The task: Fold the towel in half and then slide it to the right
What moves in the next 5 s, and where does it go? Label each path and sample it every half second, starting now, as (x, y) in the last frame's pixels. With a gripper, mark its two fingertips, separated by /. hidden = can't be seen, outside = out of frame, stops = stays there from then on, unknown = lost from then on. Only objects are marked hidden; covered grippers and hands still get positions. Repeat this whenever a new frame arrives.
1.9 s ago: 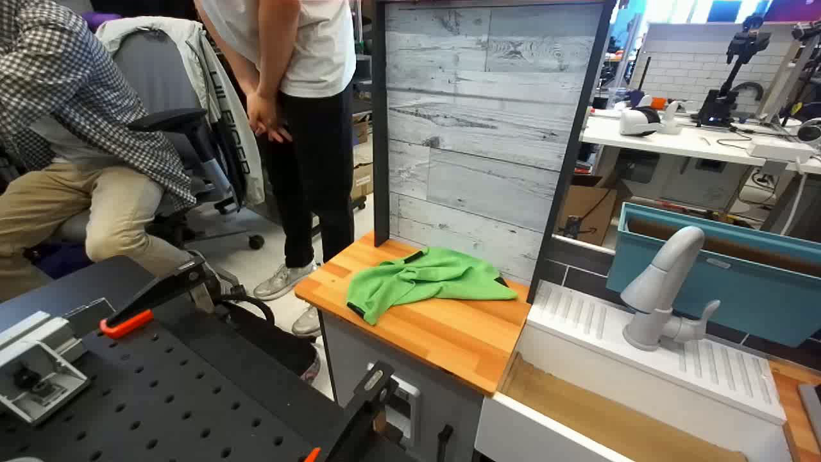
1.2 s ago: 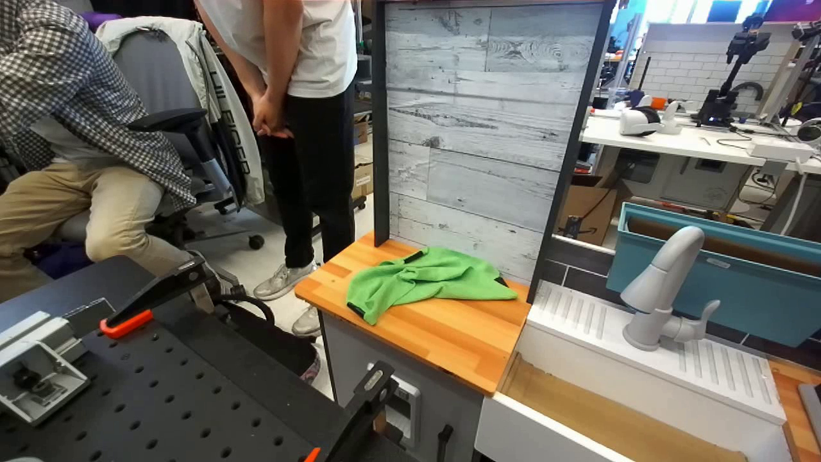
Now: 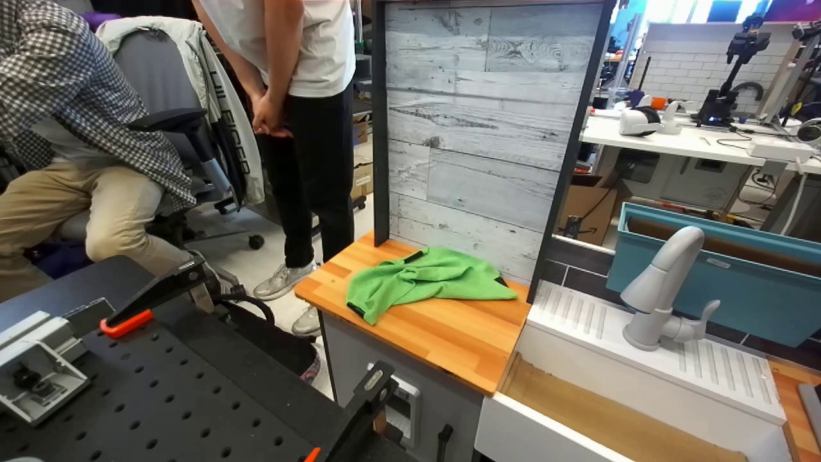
gripper: outside (313, 99)/(264, 82) (374, 197)/(311, 180) (382, 231)/(318, 215) (381, 233)/(317, 216) (382, 263)/(318, 257) (394, 281)/(336, 291) (377, 290)/(327, 307) (367, 297)/(322, 315) (358, 306)/(336, 315) (343, 314)/(338, 316)

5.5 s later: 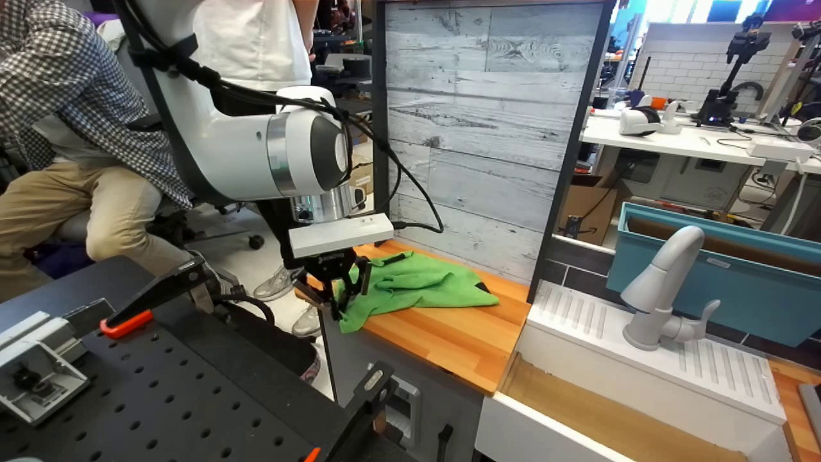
green towel: (410, 285) (418, 281) (428, 278) (436, 278) (443, 280) (450, 282) (451, 285) (445, 283) (418, 276) (402, 278) (398, 278)
gripper: (343, 314)/(337, 316) (348, 279)/(343, 281) (372, 247)/(366, 248) (413, 239)/(407, 239) (452, 248)/(446, 248) (477, 281)/(471, 281) (484, 309)/(478, 309) (482, 311)/(460, 308) (477, 305)/(431, 299) (458, 305)/(410, 298) (445, 298)/(396, 288)

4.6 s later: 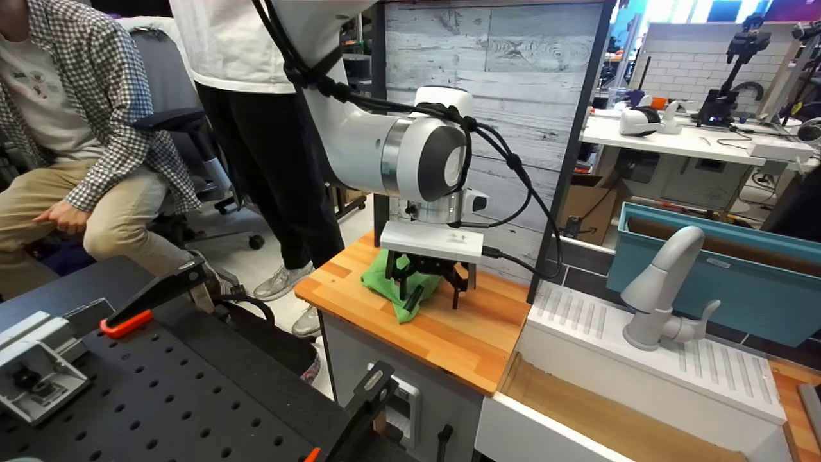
green towel: (400, 278) (398, 278) (398, 276) (398, 276) (398, 276) (398, 276) (398, 276) (401, 280) (407, 286) (427, 291) (467, 309)
gripper: (454, 305)/(406, 297) (445, 293)/(395, 283) (448, 267)/(394, 250) (444, 268)/(390, 250) (444, 269)/(389, 251) (439, 262)/(389, 244) (417, 262)/(375, 245) (412, 276)/(374, 259) (425, 291)/(387, 273) (445, 296)/(407, 278) (486, 315)/(445, 292)

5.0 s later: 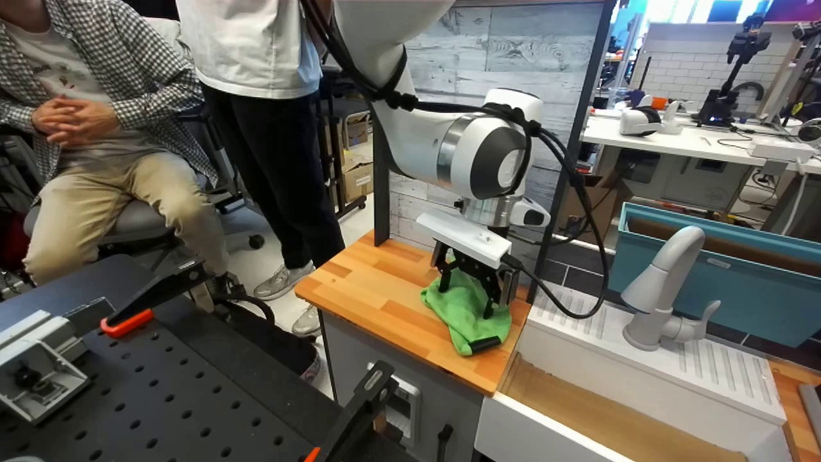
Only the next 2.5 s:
green towel: (467, 309) (472, 314) (468, 311) (450, 301) (443, 299) (443, 299)
gripper: (486, 315)/(445, 292) (491, 319)/(450, 295) (488, 316)/(448, 293) (460, 300)/(421, 279) (444, 285)/(403, 266) (439, 283)/(398, 263)

